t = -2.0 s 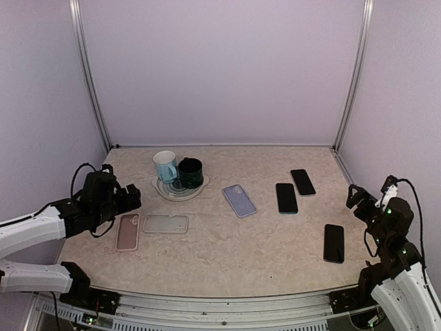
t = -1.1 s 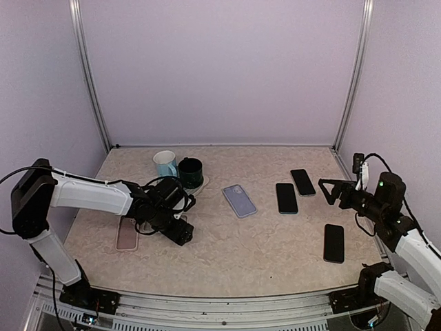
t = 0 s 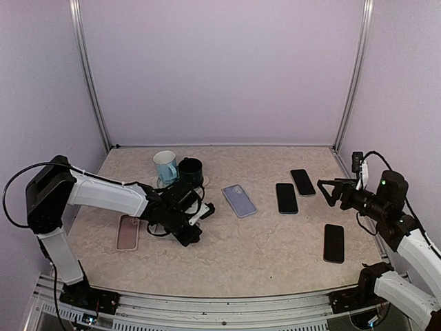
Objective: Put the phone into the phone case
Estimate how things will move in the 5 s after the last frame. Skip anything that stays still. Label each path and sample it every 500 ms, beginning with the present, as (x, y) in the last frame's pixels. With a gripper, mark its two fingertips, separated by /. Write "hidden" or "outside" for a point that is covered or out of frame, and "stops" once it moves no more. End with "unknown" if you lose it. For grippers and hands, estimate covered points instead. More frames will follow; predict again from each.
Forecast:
clear phone case: (176, 226) (260, 268) (253, 268) (252, 268) (252, 268) (230, 258) (233, 257) (229, 253) (231, 253) (233, 255) (235, 255)
robot's left gripper: (197, 240)/(198, 241) (269, 279)/(269, 283) (237, 252)/(241, 271) (235, 221)/(243, 230) (217, 224)/(226, 231) (187, 206)/(198, 211) (180, 230)/(191, 233) (192, 244)/(203, 249) (201, 249)/(211, 255) (205, 253)/(214, 260) (210, 261)/(217, 269)
robot's right gripper: (319, 182)/(335, 180) (302, 181)/(319, 179) (282, 225)/(298, 221) (270, 283)/(284, 276) (264, 275)/(272, 271) (245, 250)/(245, 250) (235, 239)/(235, 238) (228, 217)/(225, 201) (260, 229)/(268, 222) (266, 257)/(269, 256) (252, 251)/(255, 250)

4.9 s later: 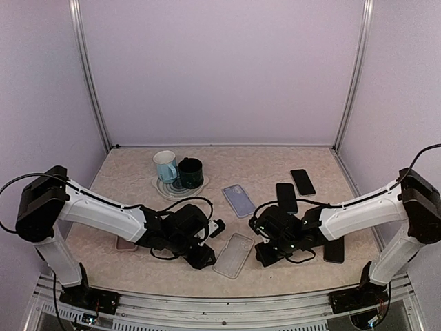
clear phone case: (234, 256) (238, 254) (248, 252) stops
black phone: (287, 198) (287, 198) (287, 198) (287, 198) (287, 199) (287, 206) (293, 225) (294, 229) (295, 229) (279, 223) (256, 232)
robot's left gripper: (207, 256)/(215, 263) (224, 264)/(230, 272) (243, 260)/(250, 269) (232, 243)/(240, 252) (222, 237)/(231, 246) (219, 238)/(228, 247) (215, 238)/(225, 247) (213, 236)/(222, 244) (210, 237)/(219, 246) (208, 238)/(218, 246) (204, 240)/(214, 248)
robot's right gripper: (257, 257)/(260, 256) (247, 233)/(249, 232) (272, 197)/(293, 194) (275, 194)/(298, 191) (274, 202)/(295, 198) (278, 209)/(295, 204) (284, 230)/(303, 224) (283, 233)/(305, 224) (286, 231)/(302, 225) (278, 220)/(296, 213) (240, 240)/(261, 232)

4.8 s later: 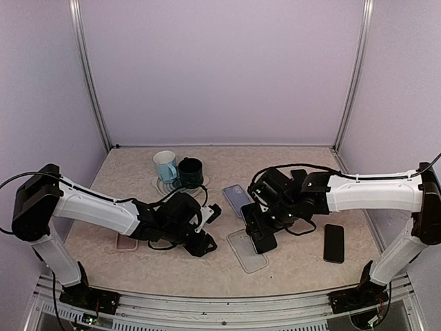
black phone: (258, 228) (251, 241) (249, 249) (249, 250) (248, 251) (248, 252) (248, 252) (249, 250) stops
robot's right gripper: (249, 230)/(268, 223) (239, 246)/(259, 238) (236, 249)/(256, 240) (237, 252)/(256, 243) (235, 257)/(258, 245) (235, 267)/(261, 252) (238, 271)/(263, 256) (241, 269)/(267, 254) (242, 262)/(261, 250) (242, 261)/(260, 250) (249, 253)/(267, 242)

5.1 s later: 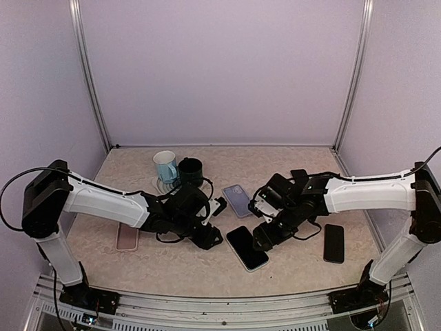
clear phone case: (247, 249) (247, 249) (247, 249) (247, 249) (247, 249) (247, 249) (247, 250) (247, 250) (247, 250) (246, 246) (240, 234)
black phone: (247, 248) (247, 248) (247, 248) (247, 248) (247, 248) (247, 248) (247, 249) (247, 250) (247, 249) (246, 245) (240, 234)
robot's left gripper: (211, 233)/(222, 241) (219, 239)/(230, 249) (219, 240)/(229, 249) (224, 223)/(233, 227) (229, 233)/(232, 235) (228, 238)/(230, 239) (219, 238)/(225, 242) (208, 207)/(219, 212) (202, 209)/(214, 215) (199, 207)/(213, 213) (218, 220)/(231, 221)
robot's right gripper: (254, 248)/(269, 240) (265, 260)/(268, 259) (261, 257)/(270, 252) (248, 231)/(253, 229) (247, 233)/(248, 233) (249, 236)/(250, 236) (242, 250)/(265, 239) (237, 260)/(262, 246) (237, 260)/(257, 247) (238, 258)/(256, 245) (234, 243)/(252, 229)

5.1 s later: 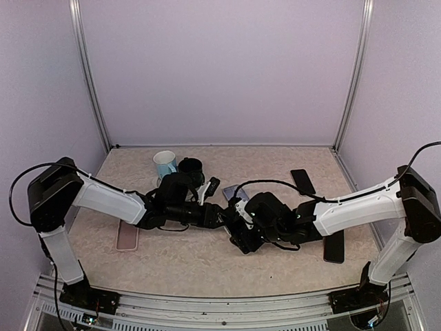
clear phone case: (238, 230) (238, 231) (235, 232) (236, 235) (236, 234) (235, 223) (238, 216) (237, 220) (236, 224) (239, 221) (244, 218)
black phone: (238, 230) (238, 231) (235, 232) (236, 236) (236, 235) (235, 224) (238, 217) (237, 220) (236, 225) (239, 222) (244, 218)
robot's left gripper: (226, 220)/(233, 220) (231, 220)/(233, 220) (227, 224)/(229, 227) (231, 227)/(233, 232) (229, 224)/(234, 236) (221, 216)/(227, 235) (234, 216)/(235, 219) (230, 222)/(232, 225) (231, 227)/(232, 230) (233, 225)/(234, 228) (239, 217)/(240, 220)
robot's right gripper: (232, 240)/(249, 225) (231, 242)/(251, 224) (249, 234)/(260, 213) (245, 230)/(243, 214) (242, 224)/(241, 222) (244, 214)/(244, 212) (253, 201)/(252, 197) (248, 220)/(243, 189) (239, 216)/(238, 214) (243, 219)/(241, 192) (251, 208)/(249, 200)

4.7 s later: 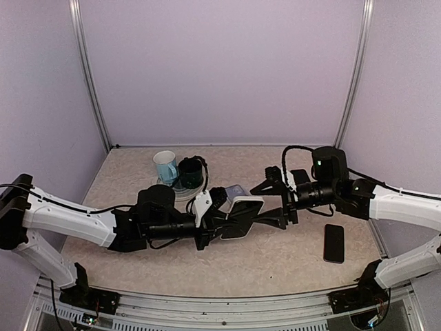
clear phone case: (242, 218) (245, 217) (248, 218) (248, 219) (250, 216) (251, 213) (249, 210) (246, 201) (262, 175) (268, 183) (272, 189)
black phone: (242, 219) (245, 218) (248, 219) (248, 220) (250, 217) (251, 213) (249, 210) (246, 202) (262, 175) (268, 183) (272, 188)
robot's left gripper: (235, 220)/(237, 223) (239, 217)/(240, 220) (231, 191)/(236, 207) (243, 204)/(244, 206) (234, 204)/(240, 225) (235, 208)/(240, 225) (243, 222)/(243, 225) (240, 216)/(241, 219) (200, 180)/(226, 195) (180, 181)/(208, 191) (172, 181)/(199, 189)
robot's right gripper: (252, 219)/(251, 193) (250, 207)/(250, 204) (253, 214)/(252, 211) (253, 214)/(253, 211) (254, 212)/(253, 208) (255, 209)/(255, 205) (257, 210)/(254, 194) (251, 208)/(250, 206) (275, 168)/(276, 167) (274, 185)/(275, 186) (279, 185)/(283, 186)

